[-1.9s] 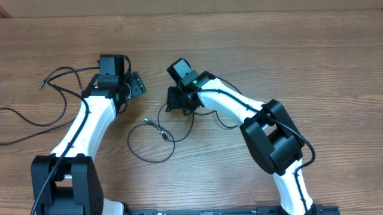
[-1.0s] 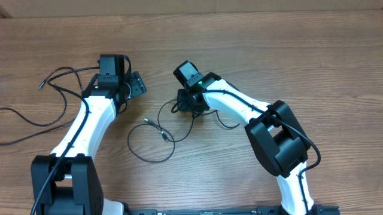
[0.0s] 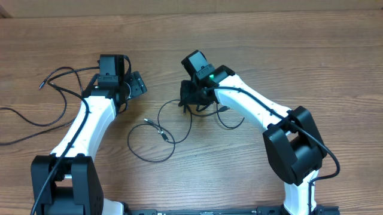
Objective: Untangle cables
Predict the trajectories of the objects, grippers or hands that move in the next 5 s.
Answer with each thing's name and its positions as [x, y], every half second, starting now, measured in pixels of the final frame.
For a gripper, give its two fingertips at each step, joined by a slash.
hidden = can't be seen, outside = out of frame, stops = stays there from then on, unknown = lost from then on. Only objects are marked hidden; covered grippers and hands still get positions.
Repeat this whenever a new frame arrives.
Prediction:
black USB cable: [217, 106] [215, 106] [214, 105] [214, 105] [214, 105] [214, 105] [214, 105] [213, 104] [212, 103] [211, 102] [209, 98]
robot's right gripper: [182, 99]/[189, 99] [182, 105]/[182, 105] [180, 105]/[186, 105] [181, 105]/[186, 105] [181, 105]/[186, 105] [181, 105]/[185, 105] [181, 105]/[186, 105] [181, 106]/[186, 106] [180, 107]/[183, 107] [181, 109]/[181, 109] [173, 89]/[173, 89]

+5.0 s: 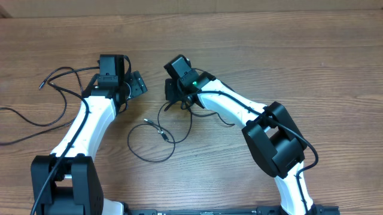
robot's right gripper: [173, 89]/[173, 89] [170, 84]/[184, 84] [178, 96]/[194, 95] [182, 97]/[187, 96] [184, 110]/[189, 109] [181, 111]/[188, 110] [175, 114]/[184, 109] [181, 111]/[181, 111] [167, 100]/[167, 100] [170, 99]/[177, 100] [177, 122]/[189, 118]

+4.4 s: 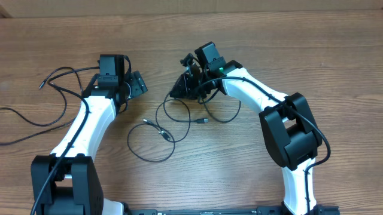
thin black cable with white tag: [160, 132] [165, 130] [169, 129] stops
robot's right gripper: [171, 96]/[173, 97] [174, 121]/[187, 118] [192, 121]/[206, 115] [189, 118]/[198, 114] [187, 118]/[187, 118] [173, 105]/[173, 105] [175, 113]/[185, 108] [184, 123]/[193, 117] [185, 121]/[188, 118] [182, 115]/[182, 115] [179, 93]/[179, 93]

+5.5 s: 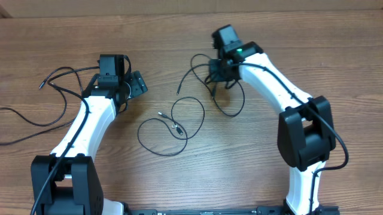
robot's left gripper: [120, 92]/[140, 82] [120, 92]/[140, 82] [120, 92]/[140, 82] [120, 92]/[140, 82] [138, 99]/[138, 99] [152, 123]/[174, 116] [167, 121]/[173, 119] [166, 127]/[176, 123] [165, 125]/[182, 118] [170, 130]/[182, 126] [171, 130]/[175, 128]
robot's right gripper: [219, 76]/[219, 76] [242, 92]/[243, 92] [232, 90]/[257, 96] [228, 69]/[255, 74] stops

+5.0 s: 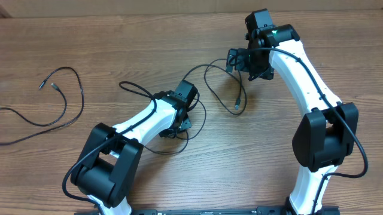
thin black cable with white tag: [172, 126] [172, 125] [172, 125] [172, 125] [174, 124] [176, 123] [176, 121] [175, 120] [176, 120] [181, 119] [184, 115]
robot's left gripper: [171, 130]/[175, 128] [155, 124]/[166, 121] [158, 124]/[176, 119] [158, 123]/[176, 115] [169, 118]/[174, 116] [173, 116]/[173, 116] [170, 108]/[170, 108] [165, 115]/[181, 115] [171, 124]/[178, 123] [178, 124]/[178, 124] [178, 108]/[179, 108]

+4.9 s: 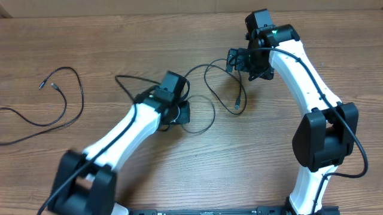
thin black cable with white tag: [184, 115] hidden hidden hidden [22, 128] [31, 128] [35, 128] stops
robot's left gripper: [181, 114]/[181, 114] [134, 79]/[134, 79] [75, 79]/[75, 79] [7, 78]/[7, 78] [48, 91]/[49, 90] [75, 94]/[82, 89] [101, 109]/[116, 94] [136, 123]/[153, 111] [166, 123]/[187, 120] [169, 126]/[187, 123] [161, 126]/[184, 120]
robot's right gripper: [228, 69]/[255, 74] [228, 69]/[255, 74] [228, 69]/[255, 74] [228, 69]/[255, 74] [228, 69]/[255, 74] [228, 69]/[255, 74] [228, 69]/[255, 74] [228, 69]/[255, 74] [228, 69]/[255, 74] [228, 68]/[254, 73] [235, 76]/[260, 82]

